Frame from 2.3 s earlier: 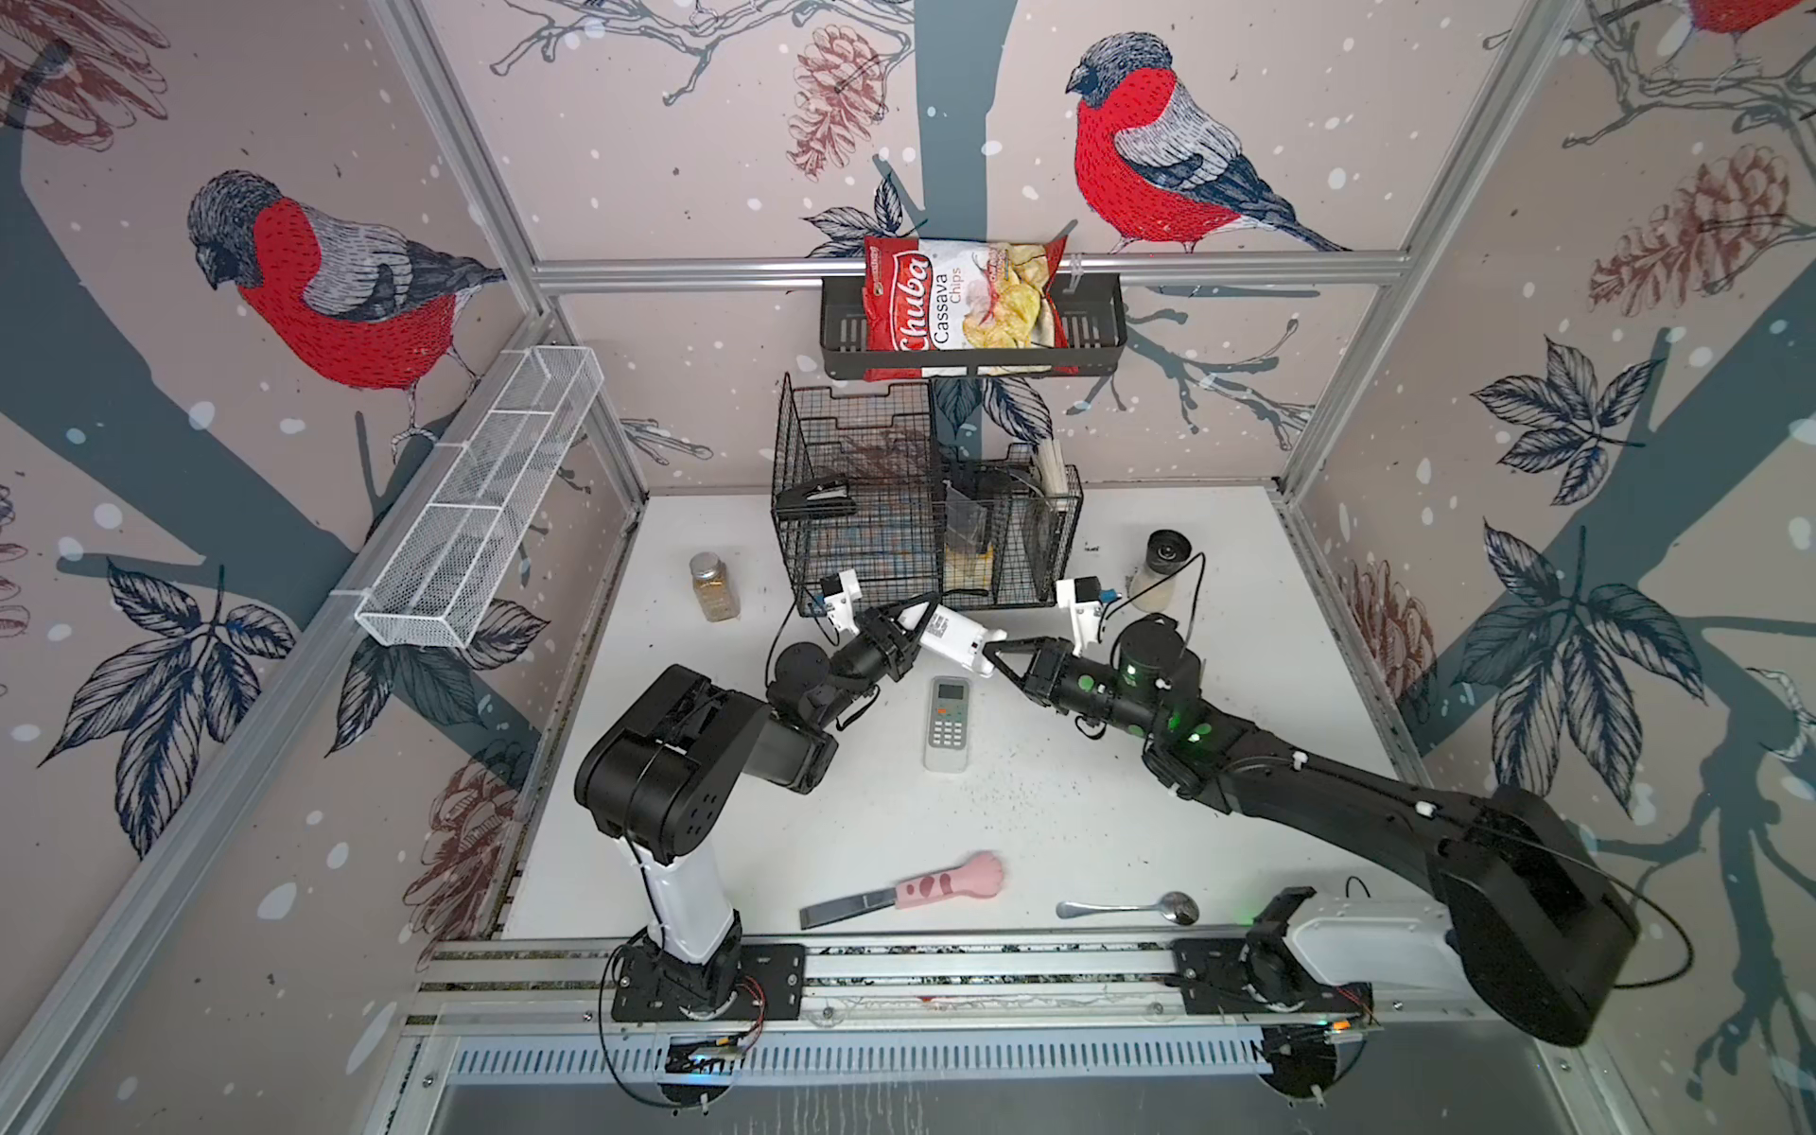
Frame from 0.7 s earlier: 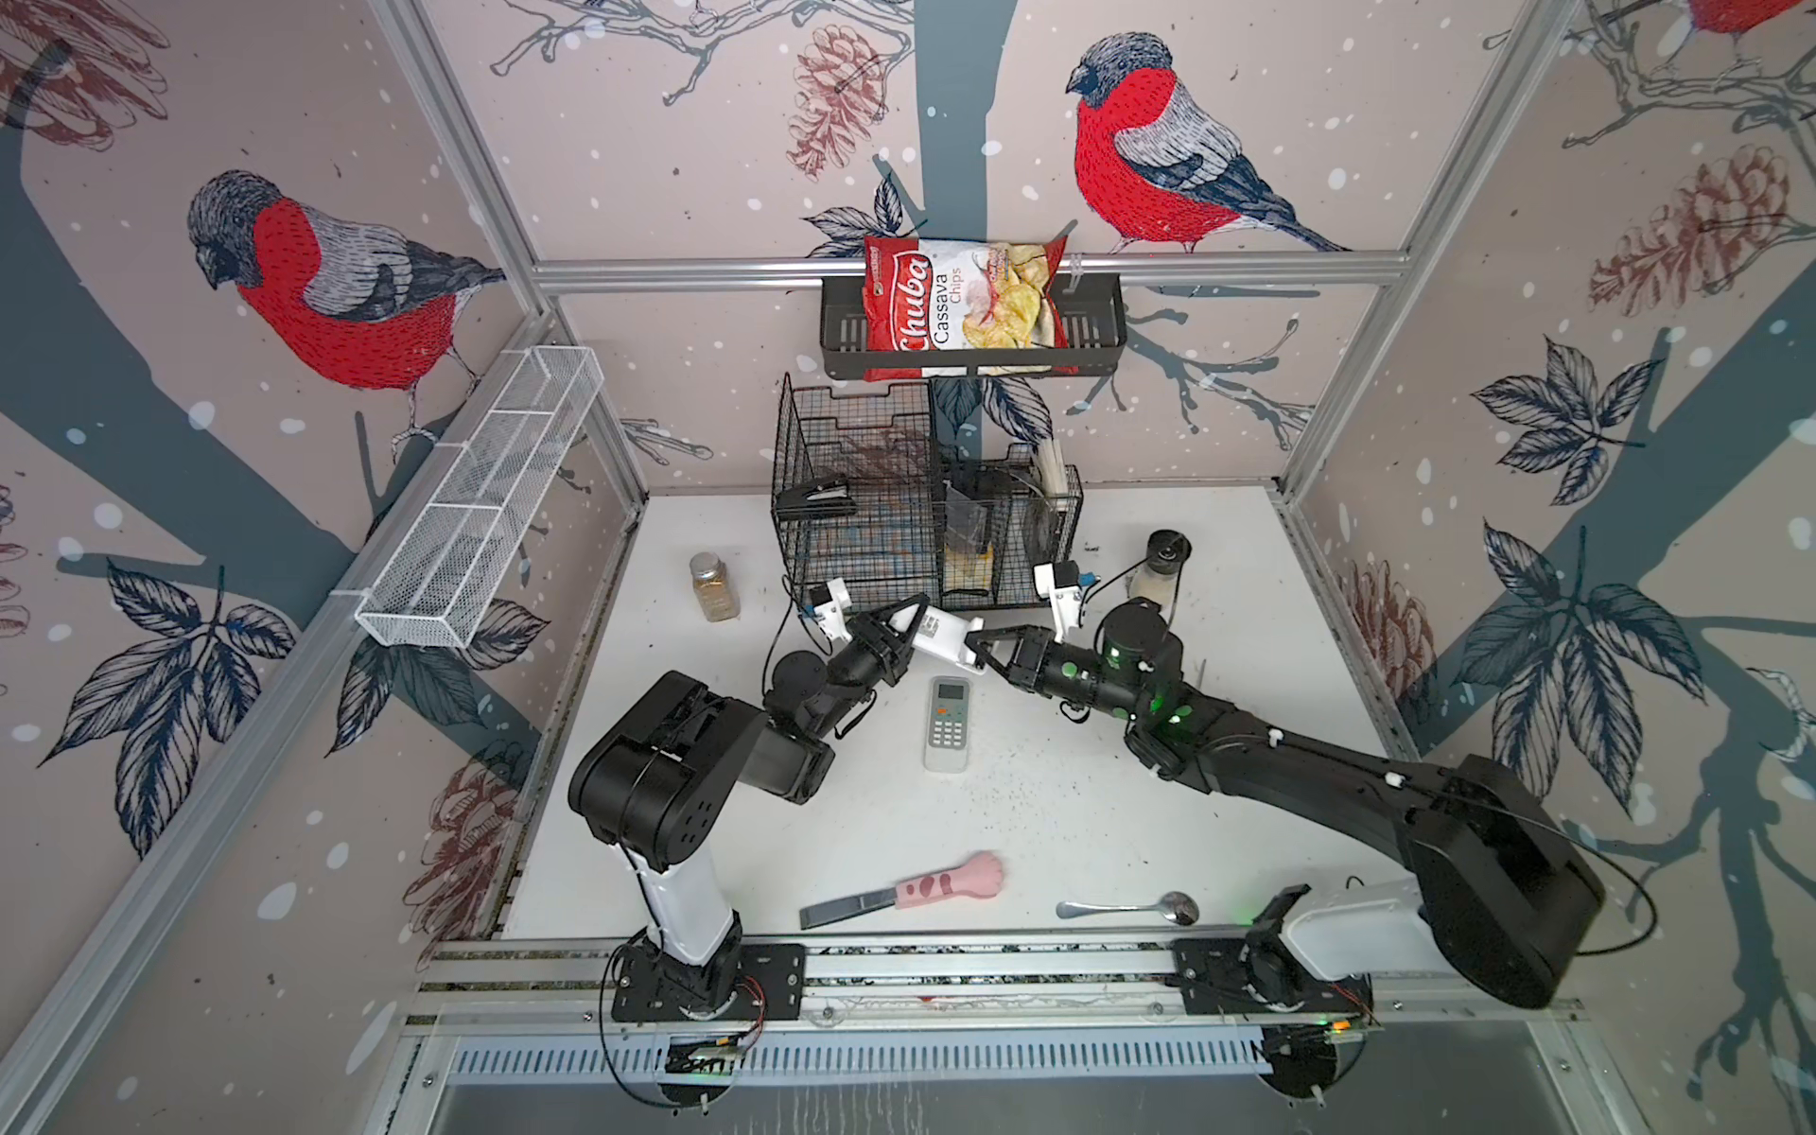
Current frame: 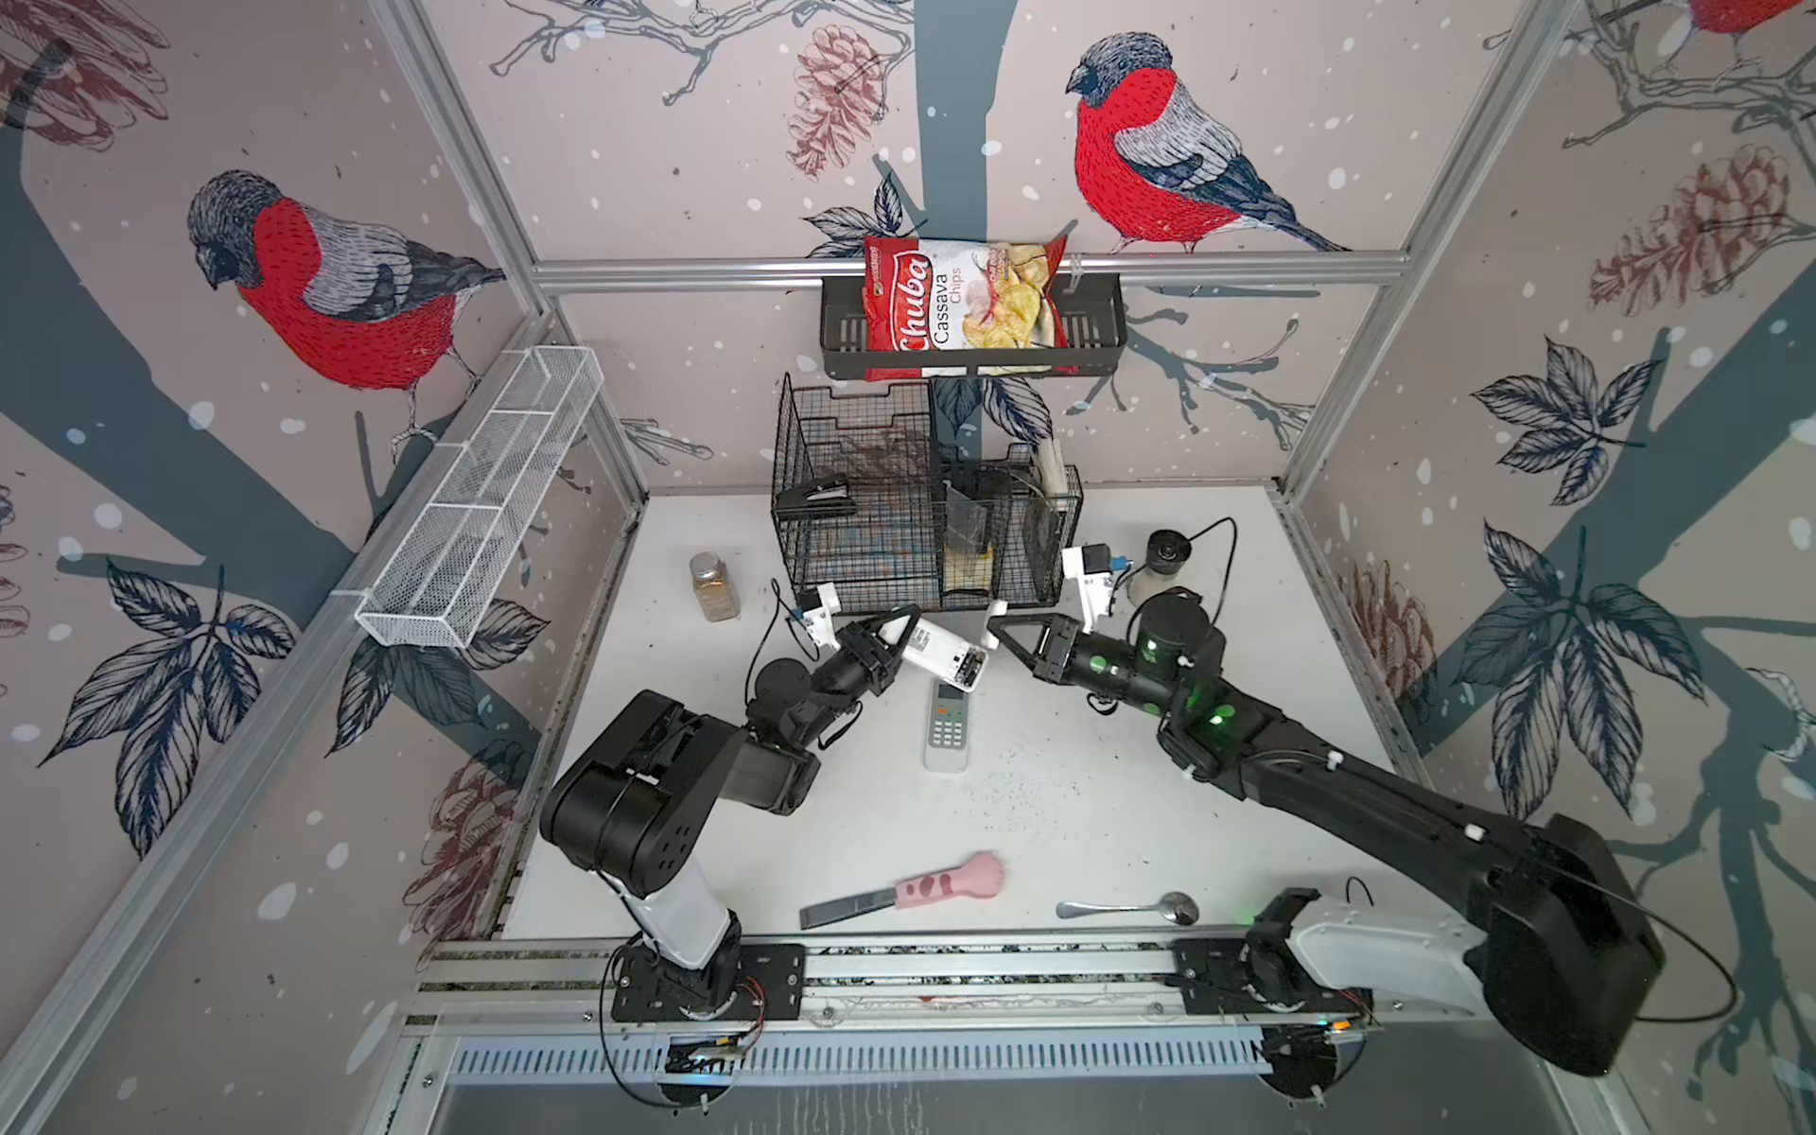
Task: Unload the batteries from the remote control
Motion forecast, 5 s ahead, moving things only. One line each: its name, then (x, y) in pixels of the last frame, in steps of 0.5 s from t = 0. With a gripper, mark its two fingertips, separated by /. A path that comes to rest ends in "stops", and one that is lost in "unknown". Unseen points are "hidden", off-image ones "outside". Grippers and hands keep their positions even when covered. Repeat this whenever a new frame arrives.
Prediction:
white remote control: (939, 653) (899, 698) (863, 741) (868, 753) (881, 762) (899, 767) (899, 769) (880, 782) (866, 792) (870, 793) (882, 794)
small white battery cover: (999, 610) hidden hidden hidden hidden hidden hidden hidden (1087, 681) stops
small dark battery: (968, 667) (931, 712) (894, 755) (899, 767) (914, 777) (936, 780) (936, 780) (918, 787) (905, 792) (910, 793) (922, 793)
robot's left gripper: (918, 614)/(918, 609) (876, 670)/(878, 665) (839, 707)/(844, 701) (837, 731)/(842, 725) (863, 735)/(867, 729) (879, 736)/(883, 729) (867, 751)/(881, 727) (823, 772)/(846, 729) (804, 794)/(835, 744) (810, 786)/(853, 743) (834, 779)/(878, 740)
robot's right gripper: (992, 626)/(993, 626) (1047, 654)/(1048, 655) (1071, 673)/(1072, 673) (1074, 674)/(1086, 675) (1072, 663)/(1107, 668) (1080, 660)/(1115, 666) (1083, 656)/(1120, 663) (1094, 667)/(1133, 675) (1096, 667)/(1134, 675) (1145, 691)/(1183, 707) (1182, 715)/(1216, 732)

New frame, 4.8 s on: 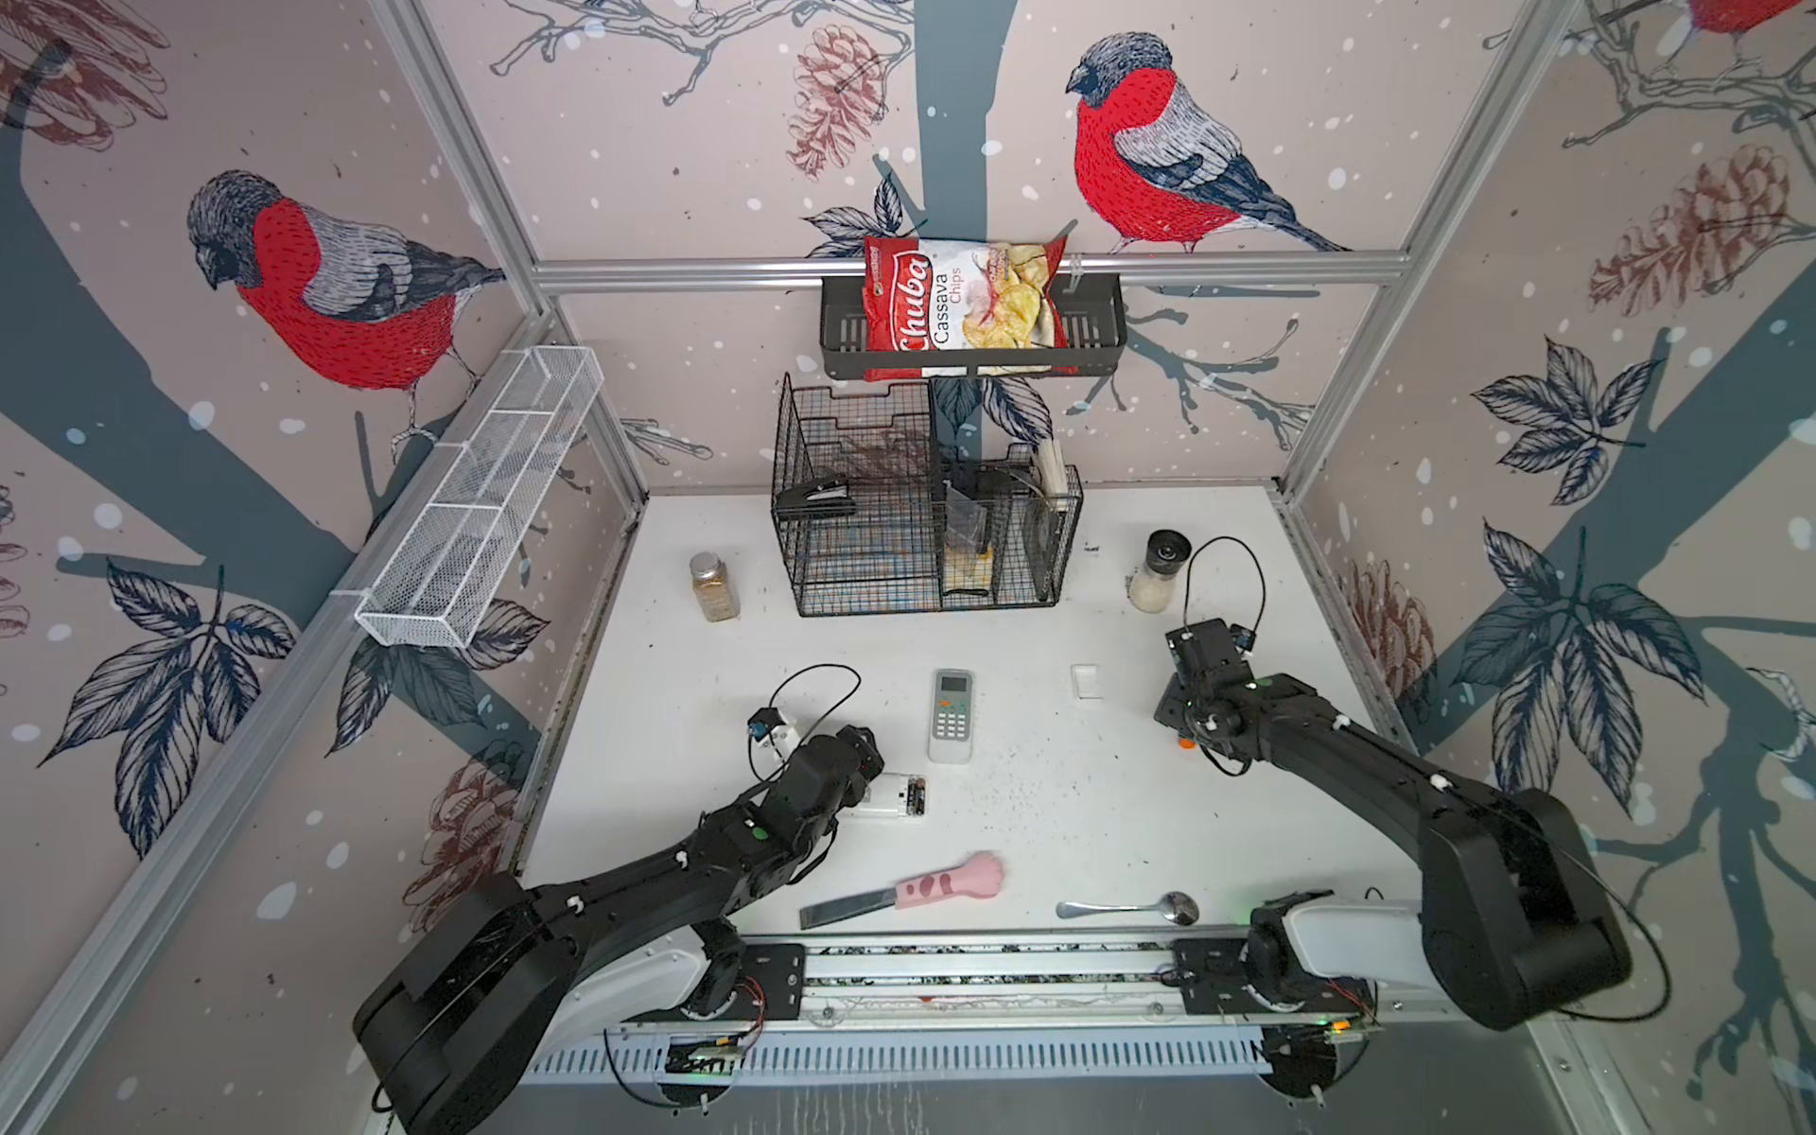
orange and black screwdriver: (1189, 715) hidden hidden (1088, 685) (1001, 695) (994, 694) (999, 686) (997, 679) (986, 653) (980, 621) (985, 621)
robot's left gripper: (825, 778)/(870, 739) (823, 796)/(870, 755) (822, 770)/(874, 732) (894, 707)/(944, 685) (968, 675)/(1005, 661) (989, 667)/(1010, 659) (994, 669)/(1007, 663) (1003, 663)/(1009, 660) (980, 620)/(984, 616) (992, 607)/(995, 603) (999, 610)/(1002, 606)
robot's right gripper: (1171, 704)/(1209, 722) (1181, 729)/(1203, 740) (1163, 715)/(1177, 721) (1081, 727)/(1095, 727) (1004, 729)/(1016, 722) (1000, 727)/(1011, 720) (1003, 718)/(1015, 711) (1007, 715)/(1023, 706) (1013, 682)/(1037, 675) (991, 646)/(1006, 642) (993, 639)/(1002, 636)

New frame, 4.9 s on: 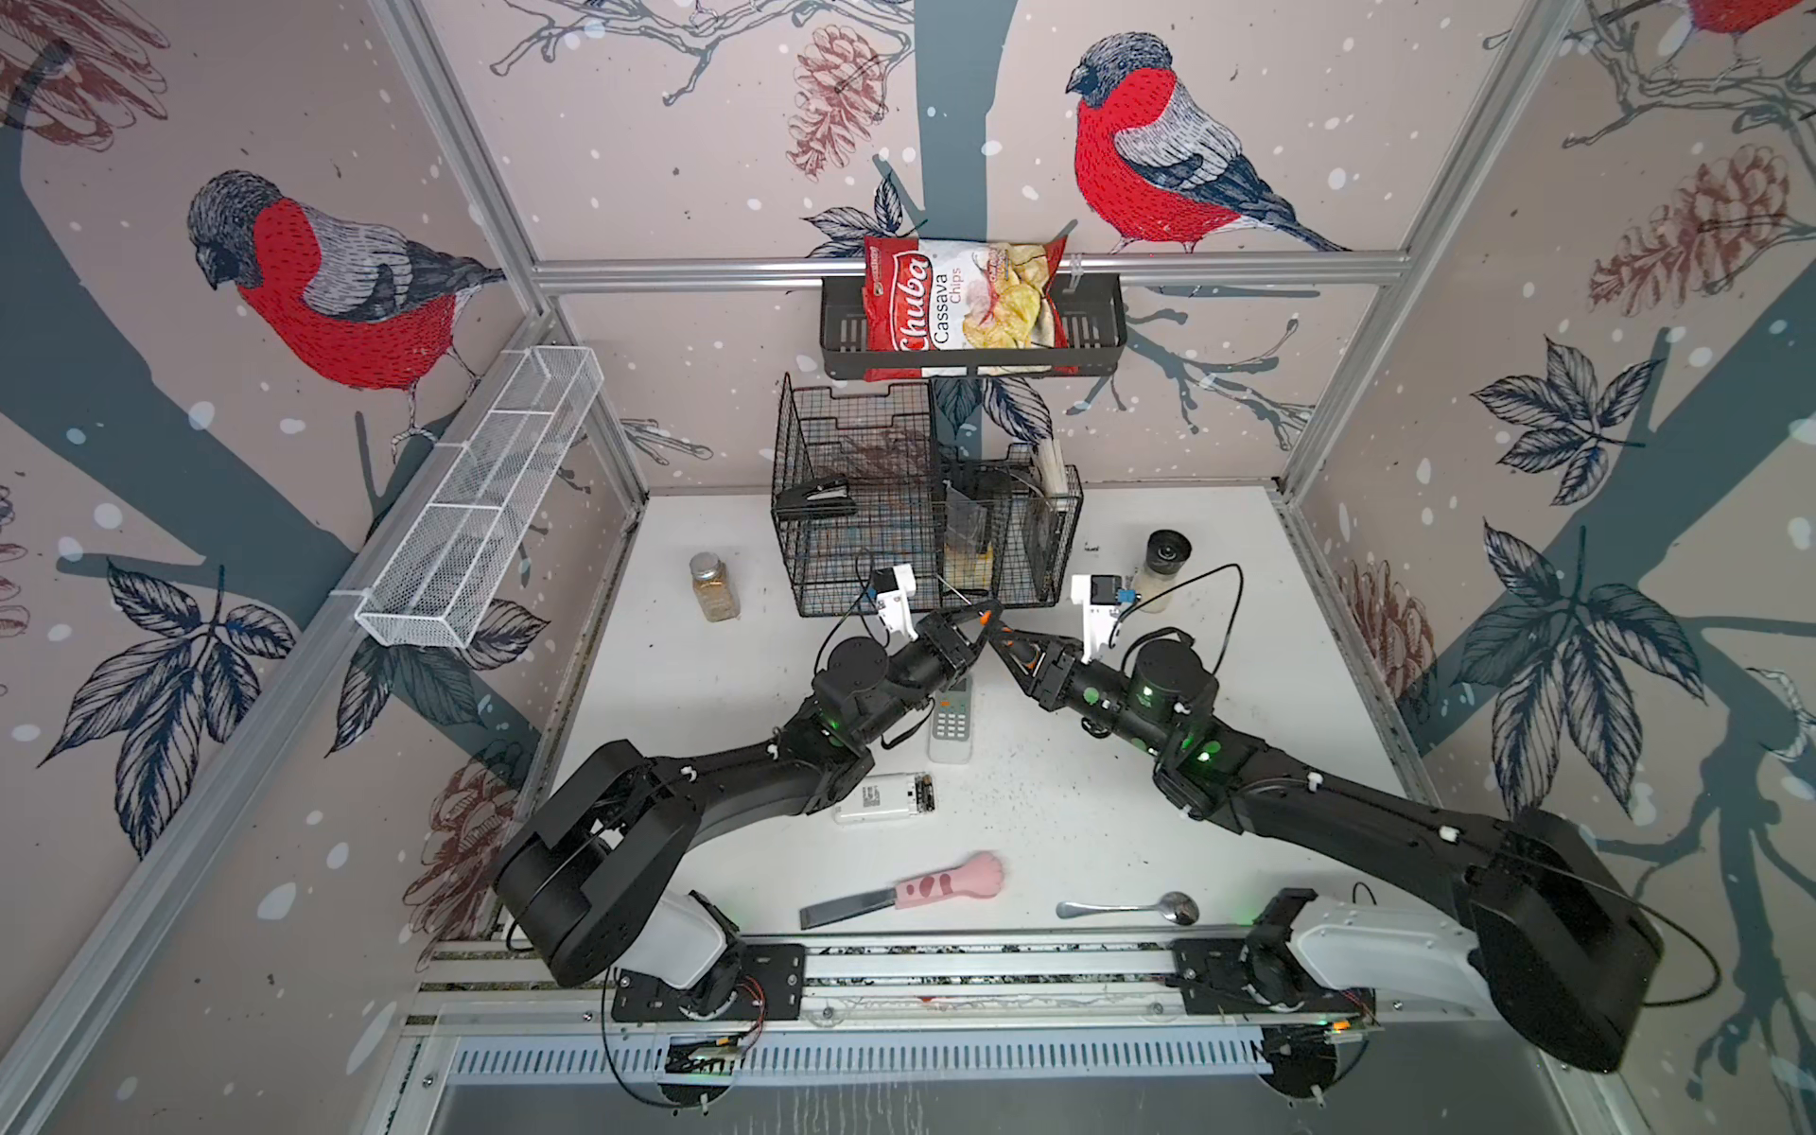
orange and black screwdriver: (985, 621) (985, 621) (985, 624) (1002, 633) (993, 709) (987, 800) (973, 823) (969, 807) (959, 785) (969, 759) (981, 746)
small dark battery: (925, 792) (925, 792) (925, 792) (925, 792) (925, 792) (925, 792) (925, 792) (921, 782) (906, 771) (897, 766) hidden
robot's left gripper: (999, 610)/(1001, 606) (1002, 612)/(1003, 608) (998, 616)/(1000, 613) (966, 638)/(979, 626) (865, 674)/(888, 659) (838, 718)/(871, 700) (843, 729)/(878, 711) (841, 735)/(881, 716) (829, 755)/(883, 730) (832, 783)/(890, 768) (839, 823)/(901, 819)
robot's right gripper: (992, 639)/(1002, 637) (997, 639)/(1003, 637) (997, 643)/(1004, 640) (1012, 650)/(1020, 648) (1005, 726)/(1014, 723) (995, 812)/(1005, 807) (978, 831)/(988, 827) (972, 824)/(982, 820) (963, 790)/(974, 787) (970, 766)/(980, 763) (985, 747)/(995, 745)

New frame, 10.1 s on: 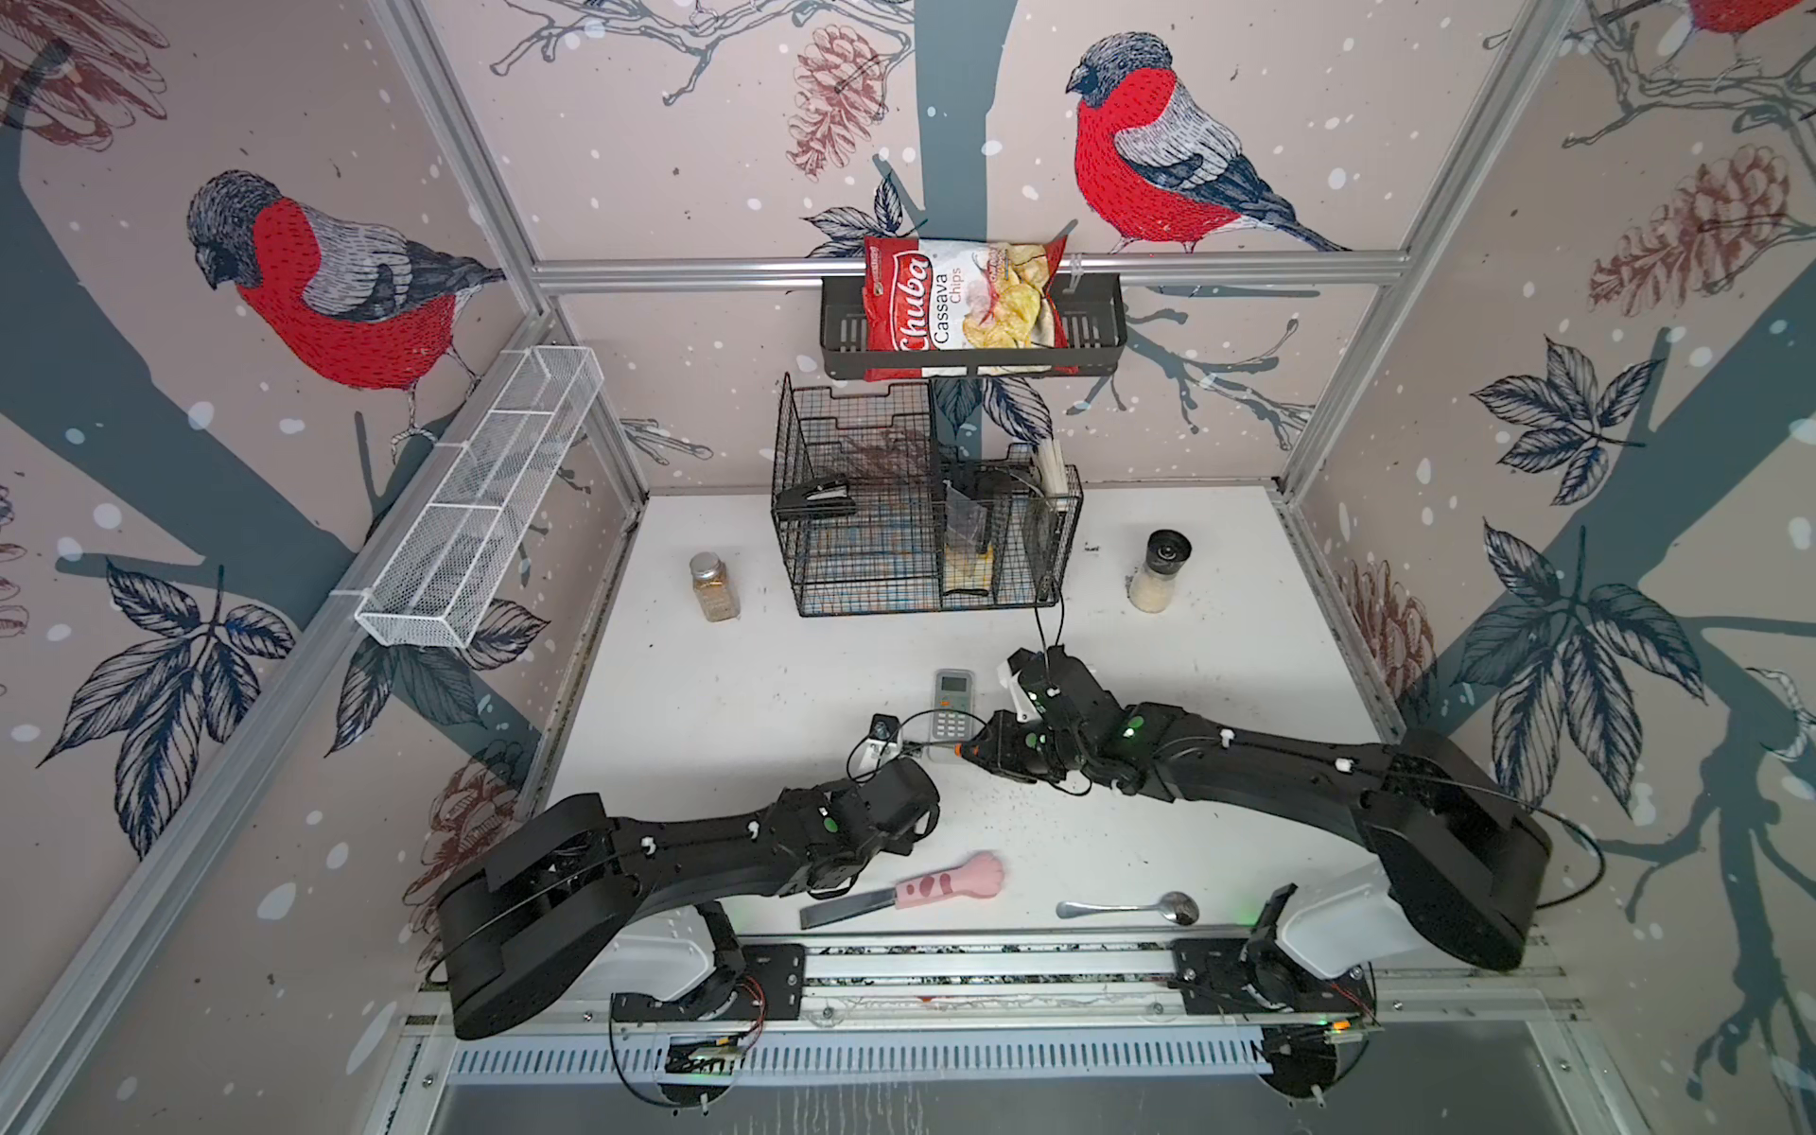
orange and black screwdriver: (962, 749) (959, 752) (956, 755) (953, 754) (953, 751) (954, 744) (957, 722) (965, 709) stops
small dark battery: (908, 749) (908, 749) (908, 749) (908, 749) (907, 746) (908, 735) (917, 700) stops
robot's right gripper: (964, 751)/(973, 753) (963, 754)/(972, 757) (958, 757)/(967, 760) (956, 755)/(964, 758) (952, 754)/(961, 757) (953, 745)/(961, 748) (956, 724)/(965, 727) (967, 712)/(976, 715) stops

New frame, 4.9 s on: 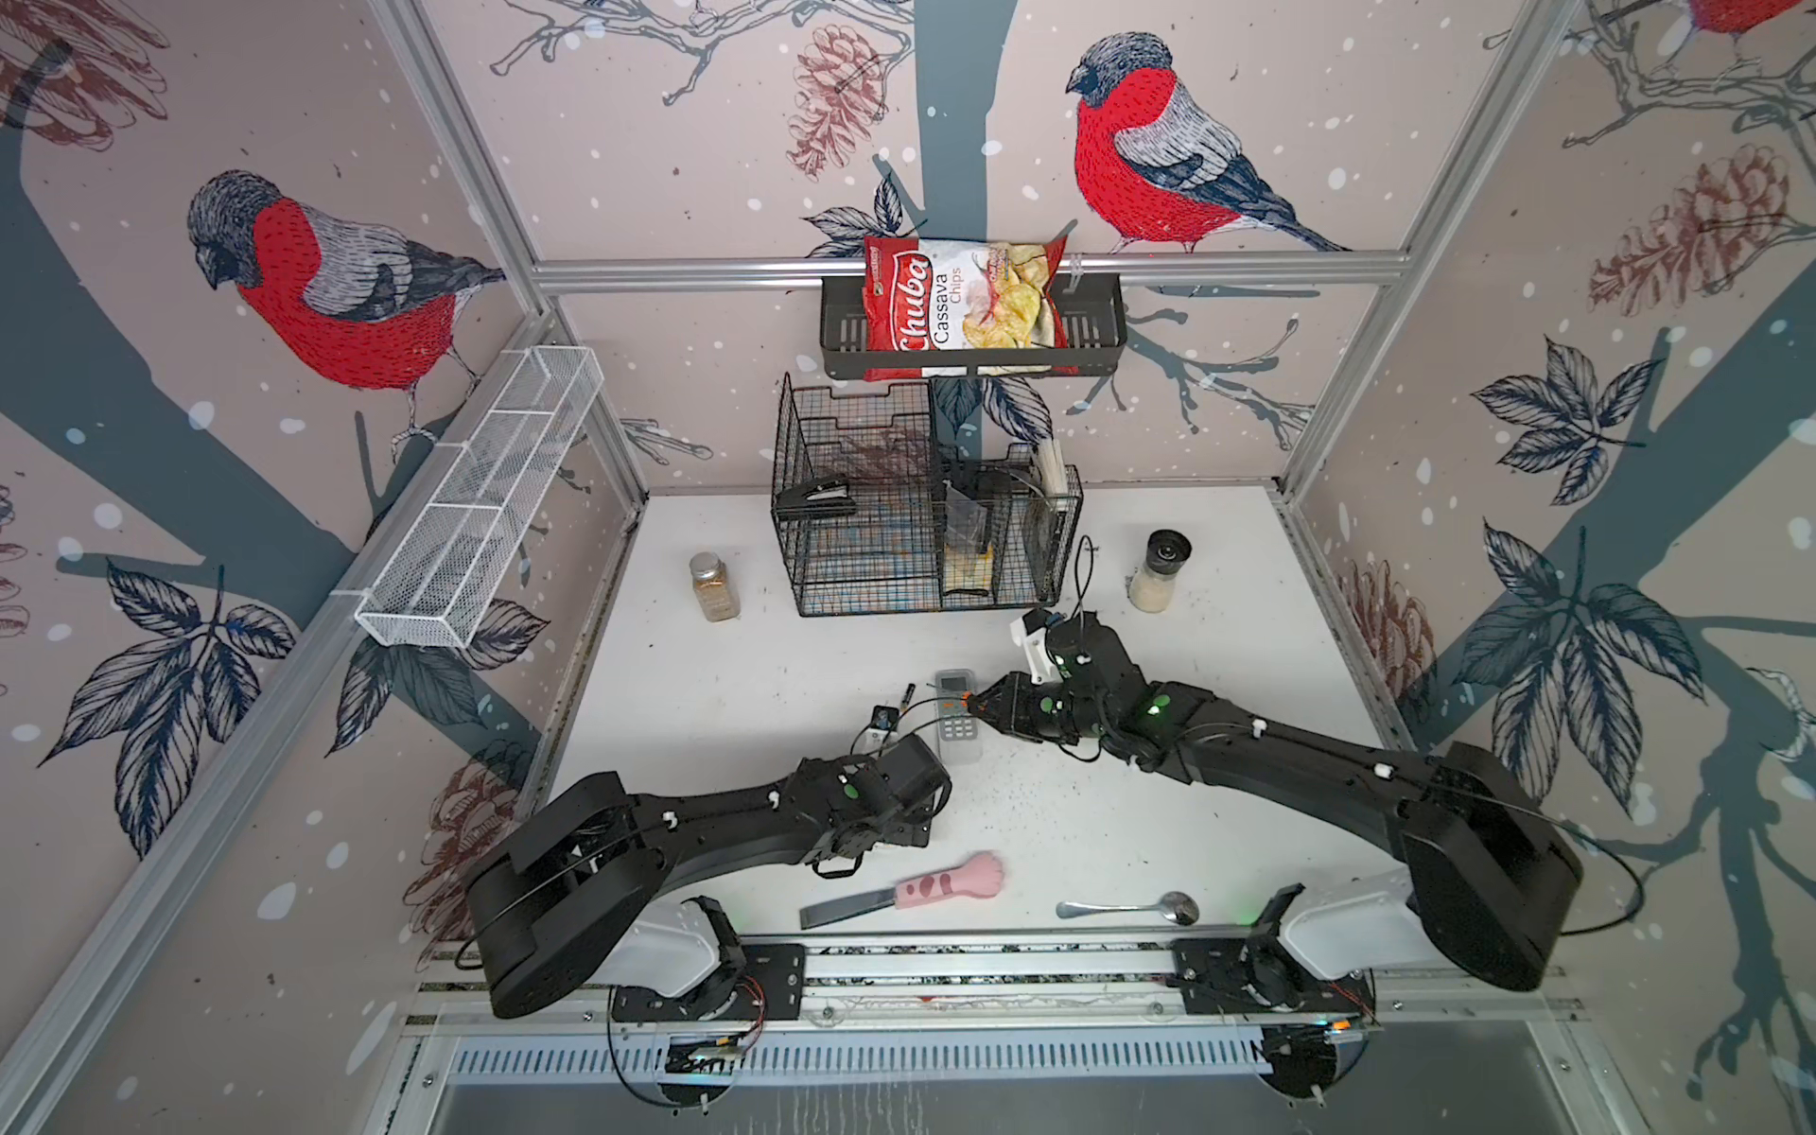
grey remote with display: (956, 715) (956, 715) (956, 715) (957, 715) (962, 715) hidden hidden (1016, 715) stops
orange and black screwdriver: (970, 704) (970, 704) (969, 700) (977, 693) (1008, 684) (1024, 684) (1019, 686) (1015, 689) (1014, 719) (1018, 751) (1021, 755)
robot's left gripper: (847, 806)/(914, 817) (830, 828)/(900, 828) (817, 825)/(882, 815) (851, 810)/(897, 806) (912, 775)/(953, 784) (935, 763)/(987, 787) (902, 770)/(966, 790) (864, 753)/(919, 758) (863, 756)/(910, 757) (890, 707)/(927, 703) (892, 714)/(927, 713)
robot's right gripper: (971, 705)/(979, 707) (970, 709)/(978, 711) (973, 702)/(981, 704) (980, 698)/(988, 699) (1011, 688)/(1019, 691) (1024, 687)/(1032, 690) (1020, 679)/(1028, 682) (1014, 688)/(1022, 690) (1013, 724)/(1022, 725) (1018, 756)/(1027, 759) (1021, 760)/(1029, 763)

